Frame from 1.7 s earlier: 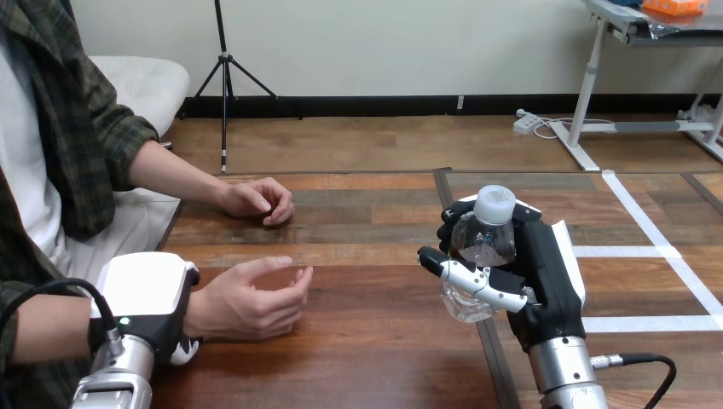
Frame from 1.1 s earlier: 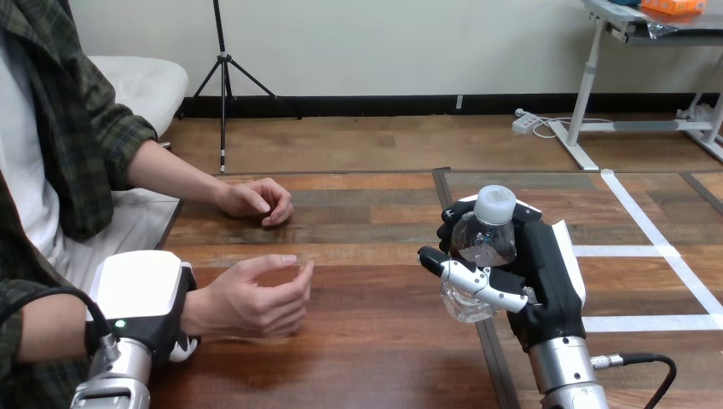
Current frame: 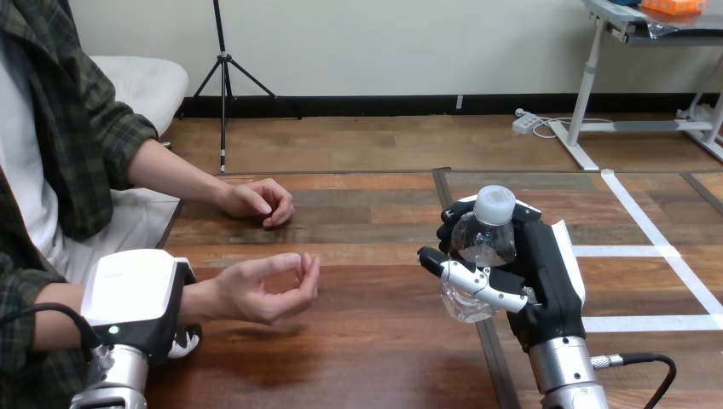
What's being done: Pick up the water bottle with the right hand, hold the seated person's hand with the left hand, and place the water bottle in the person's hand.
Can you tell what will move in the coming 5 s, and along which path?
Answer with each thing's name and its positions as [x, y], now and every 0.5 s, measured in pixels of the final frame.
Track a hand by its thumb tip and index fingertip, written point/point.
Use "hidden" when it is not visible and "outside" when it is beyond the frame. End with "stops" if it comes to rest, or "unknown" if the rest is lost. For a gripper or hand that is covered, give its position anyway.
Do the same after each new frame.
left robot hand: [197, 330]/[189, 287] [200, 330]/[191, 287] [201, 330]/[192, 287] [202, 328]/[195, 284] [204, 320]/[199, 278] [209, 320]/[202, 277] [214, 320]/[206, 277] [223, 316]/[210, 273] [232, 315]/[216, 271] [239, 319]/[223, 271] [249, 321]/[232, 273]
person's near hand (right in image): [299, 259]/[316, 258] [299, 259]/[317, 259] [298, 254]/[315, 255] [296, 249]/[312, 252] [295, 234]/[311, 237] [295, 237]/[311, 240] [296, 240]/[312, 242] [296, 235]/[313, 238] [298, 233]/[314, 234] [307, 236]/[323, 238] [317, 237]/[337, 242]

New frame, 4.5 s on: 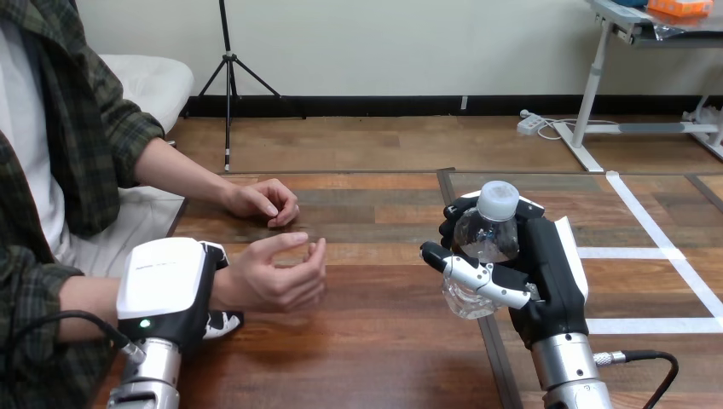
clear plastic water bottle: [482, 251] [482, 250] [482, 247] [481, 244] [478, 233] [472, 223] [464, 215] [456, 208] [447, 205] [437, 207] [427, 212]
left robot hand: [239, 319]/[223, 271] [249, 321]/[232, 273] [256, 322]/[238, 275] [263, 322]/[244, 274] [271, 324]/[252, 273] [279, 323]/[261, 271] [289, 324]/[271, 270] [300, 324]/[282, 269] [310, 326]/[292, 269] [317, 328]/[300, 271] [322, 329]/[305, 273]
right robot hand: [424, 249]/[446, 211] [424, 247]/[446, 210] [423, 244]/[446, 208] [422, 242]/[443, 205] [417, 234]/[440, 194] [409, 226]/[434, 184] [400, 220]/[425, 177] [391, 215]/[415, 170] [382, 216]/[404, 169] [371, 222]/[392, 173] [361, 231]/[380, 180]
person's near hand (right in image): [307, 236]/[323, 238] [317, 237]/[337, 242] [324, 237]/[344, 243] [332, 237]/[352, 243] [340, 237]/[365, 248] [347, 232]/[385, 260] [358, 230]/[409, 270] [368, 228]/[432, 281] [376, 227]/[450, 283] [377, 226]/[459, 280] [375, 225]/[460, 281]

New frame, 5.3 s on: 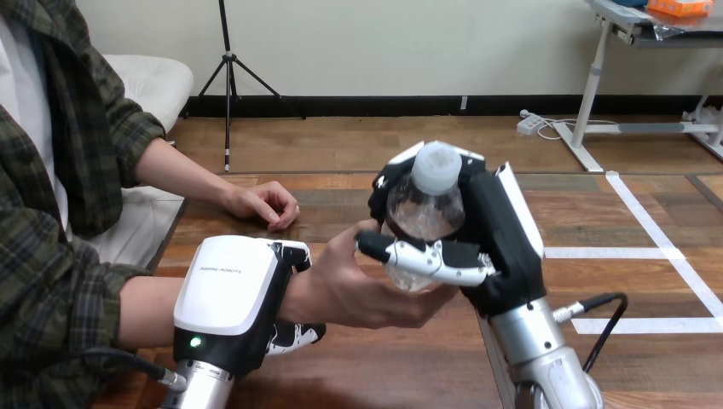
clear plastic water bottle: [424, 218] [421, 235] [413, 243] [404, 251] [398, 257] [394, 262] [390, 266] [387, 270] [384, 273] [383, 286] [382, 293]
left robot hand: [323, 330]/[306, 273] [323, 332]/[307, 276] [324, 333]/[308, 277] [325, 333]/[309, 278] [325, 334]/[310, 278] [324, 335]/[310, 279] [323, 336]/[310, 280] [321, 338]/[308, 281] [319, 339]/[307, 282] [309, 342]/[301, 286] [309, 349]/[300, 266]
right robot hand: [358, 240]/[376, 186] [355, 261]/[373, 206] [346, 273]/[363, 215] [337, 286]/[352, 225] [332, 294]/[347, 232] [328, 301]/[342, 239] [325, 308]/[335, 237] [323, 315]/[326, 228] [322, 322]/[318, 219] [325, 334]/[316, 202] [327, 340]/[327, 181]
person's near hand (right in image): [377, 225]/[458, 286] [381, 234]/[454, 302] [375, 242]/[446, 306] [368, 249]/[438, 310] [364, 255]/[430, 314] [361, 260]/[423, 317] [358, 263]/[418, 320] [357, 265]/[414, 322] [355, 266]/[410, 324] [361, 260]/[408, 327] [362, 256]/[407, 328]

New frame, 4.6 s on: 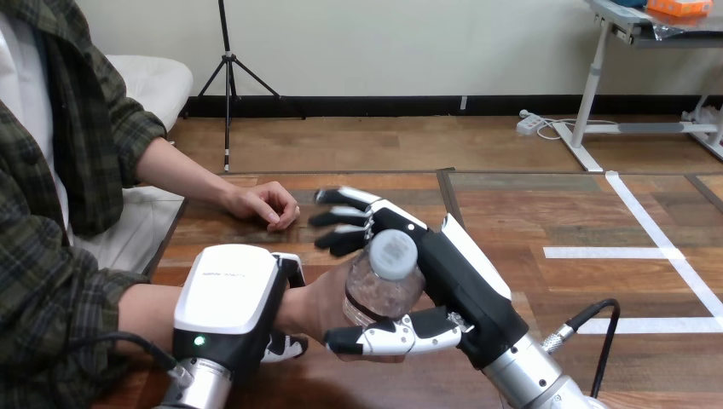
clear plastic water bottle: [383, 291] [382, 294] [379, 293] [376, 289] [376, 287] [380, 291] [382, 292] [383, 292] [378, 296] [356, 280] [331, 263]
left robot hand: [305, 343]/[298, 287] [310, 352]/[301, 258] [319, 357]/[301, 232] [329, 361]/[303, 220] [345, 364]/[318, 221] [375, 367]/[338, 215] [388, 357]/[343, 205] [392, 341]/[340, 196] [352, 316]/[321, 160] [329, 316]/[298, 167] [334, 313]/[317, 173]
right robot hand: [327, 339]/[316, 195] [327, 340]/[331, 176] [328, 341]/[338, 165] [328, 341]/[337, 165] [328, 340]/[338, 164] [332, 342]/[341, 166] [368, 306]/[371, 154] [421, 250]/[414, 134] [526, 203]/[491, 114] [570, 205]/[516, 134] [557, 207]/[506, 138]
person's near hand (right in image): [364, 258]/[408, 328] [361, 255]/[407, 328] [357, 254]/[405, 327] [354, 252]/[403, 324] [354, 250]/[403, 323] [357, 252]/[405, 325] [357, 255]/[406, 327] [356, 257]/[406, 329] [351, 264]/[394, 336] [328, 261]/[367, 332] [305, 256]/[339, 315]

